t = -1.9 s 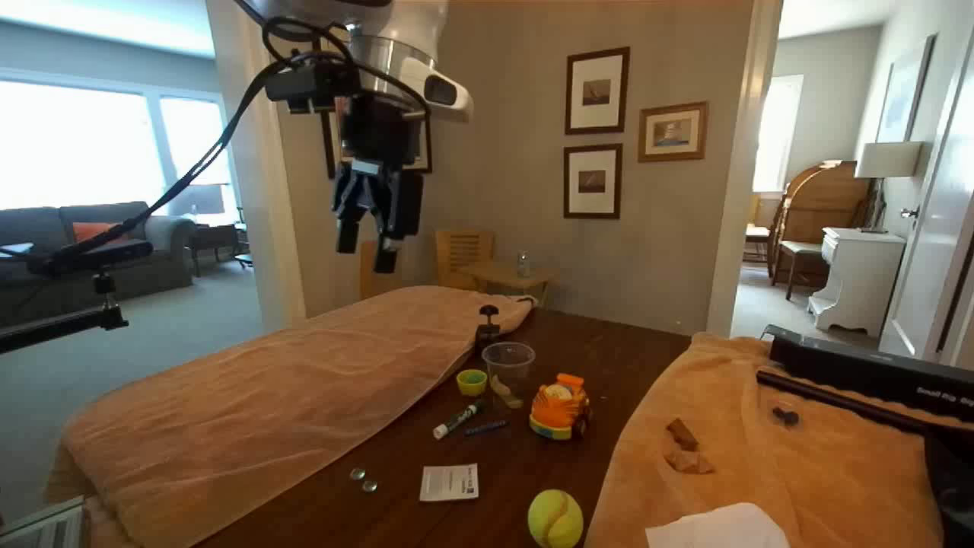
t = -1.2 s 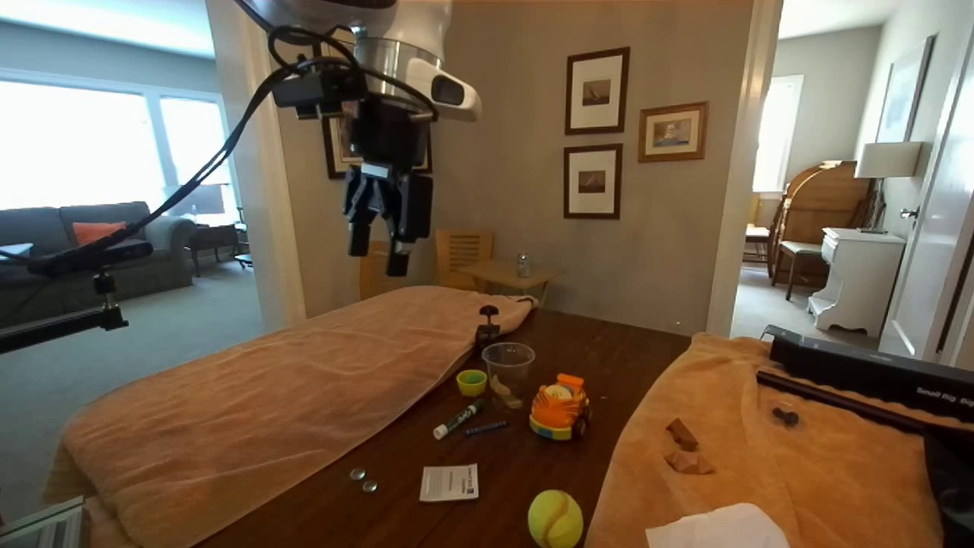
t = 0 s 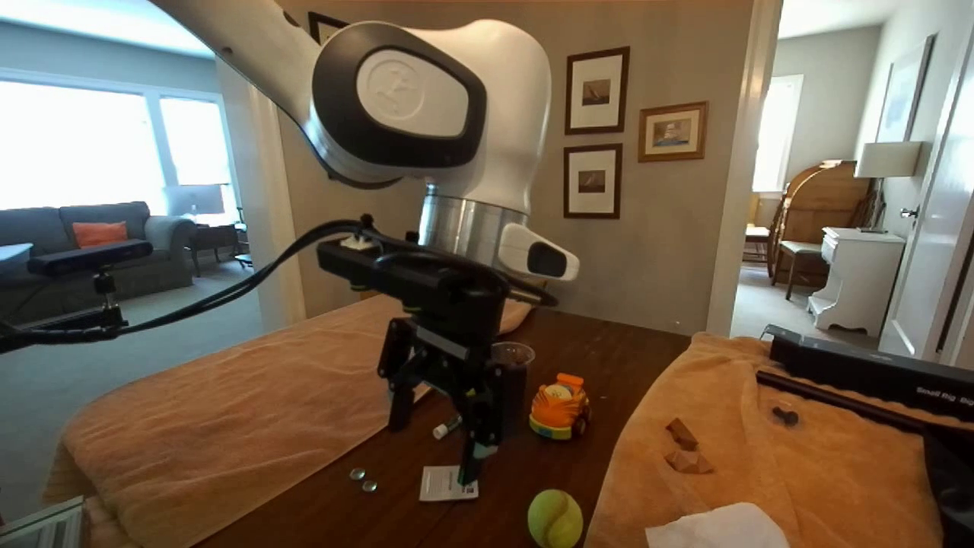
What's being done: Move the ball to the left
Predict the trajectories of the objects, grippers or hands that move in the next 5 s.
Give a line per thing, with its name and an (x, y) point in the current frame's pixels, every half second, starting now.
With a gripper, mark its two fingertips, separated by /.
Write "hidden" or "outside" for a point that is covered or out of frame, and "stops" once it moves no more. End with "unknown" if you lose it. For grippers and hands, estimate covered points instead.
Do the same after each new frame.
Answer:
yellow tennis ball: (555, 519) (555, 519) (555, 519) (555, 519) (555, 519) (555, 519) (555, 519) (555, 519) (567, 496) (573, 483) (578, 492)
gripper: (469, 479)/(403, 434) (491, 478)/(423, 436) (521, 506)/(461, 473) outside/(486, 535) outside outside outside outside (570, 508)/(569, 508) (580, 418)/(579, 418) (566, 422)/(565, 422)

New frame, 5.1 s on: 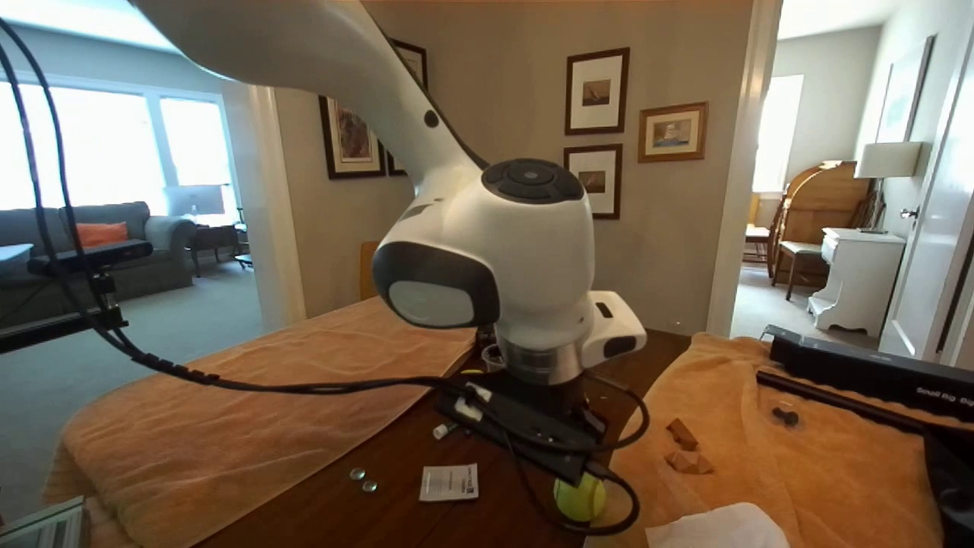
yellow tennis ball: (580, 496) (580, 498) (580, 500) (580, 501) hidden hidden hidden hidden (619, 394) (622, 377) (625, 365)
gripper: (554, 453)/(553, 453) (527, 528)/(526, 527) (539, 514)/(539, 514) (548, 528)/(547, 527) (566, 540)/(565, 540) (578, 523)/(578, 522) (591, 468)/(590, 468) (588, 432)/(588, 431) (575, 468)/(574, 468) (498, 478)/(497, 478) (432, 423)/(431, 423)

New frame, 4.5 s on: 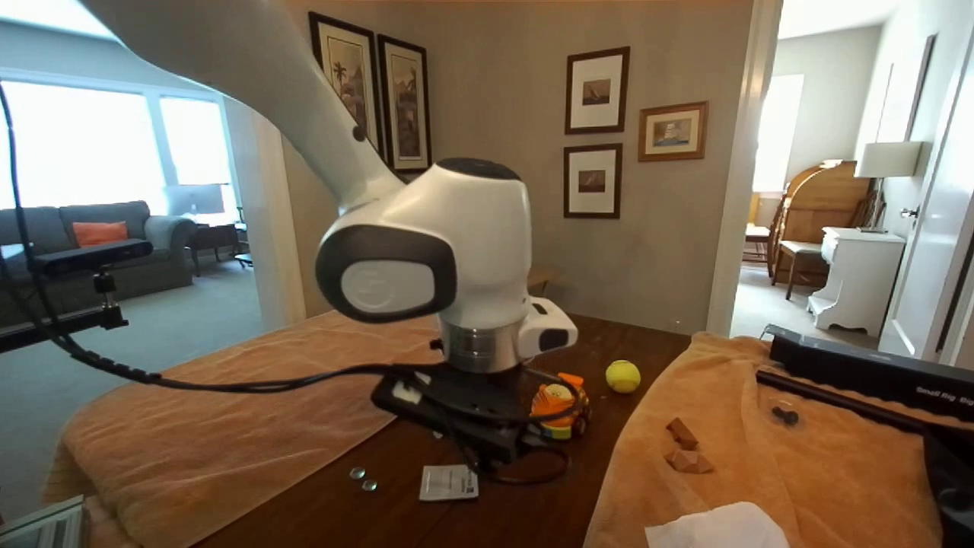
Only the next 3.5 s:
yellow tennis ball: (622, 376) (625, 364) (627, 353) stops
gripper: (491, 477)/(490, 476) (429, 419)/(429, 419) (376, 370)/(376, 370) (366, 360)/(365, 360) (365, 361)/(365, 360) (373, 355)/(372, 355) (384, 358)/(368, 351) (371, 346)/(335, 332)

